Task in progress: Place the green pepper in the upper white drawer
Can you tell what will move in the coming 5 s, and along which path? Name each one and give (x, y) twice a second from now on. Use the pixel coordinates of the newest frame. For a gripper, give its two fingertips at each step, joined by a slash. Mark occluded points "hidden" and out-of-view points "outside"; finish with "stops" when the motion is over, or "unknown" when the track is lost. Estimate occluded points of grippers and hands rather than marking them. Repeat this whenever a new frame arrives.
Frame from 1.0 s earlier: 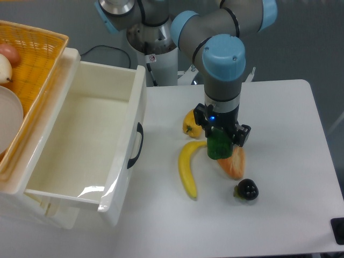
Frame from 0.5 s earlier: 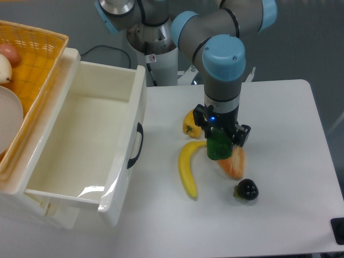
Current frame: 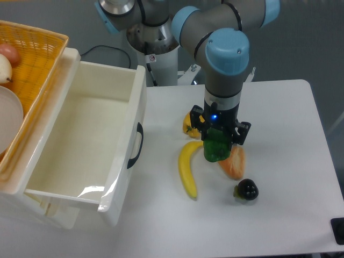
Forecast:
green bell pepper: (217, 146) (209, 135) (189, 123) (164, 116) (139, 118) (119, 120) (106, 123) (99, 127) (97, 131) (106, 162) (106, 162)
gripper: (224, 146)/(208, 141) (216, 134)/(199, 130) (198, 120)/(178, 118) (177, 112)/(157, 109) (146, 116)/(125, 111) (133, 120)/(110, 114) (118, 124)/(89, 115) (112, 130)/(83, 120) (109, 131)/(80, 120) (111, 130)/(75, 117) (127, 131)/(90, 117)

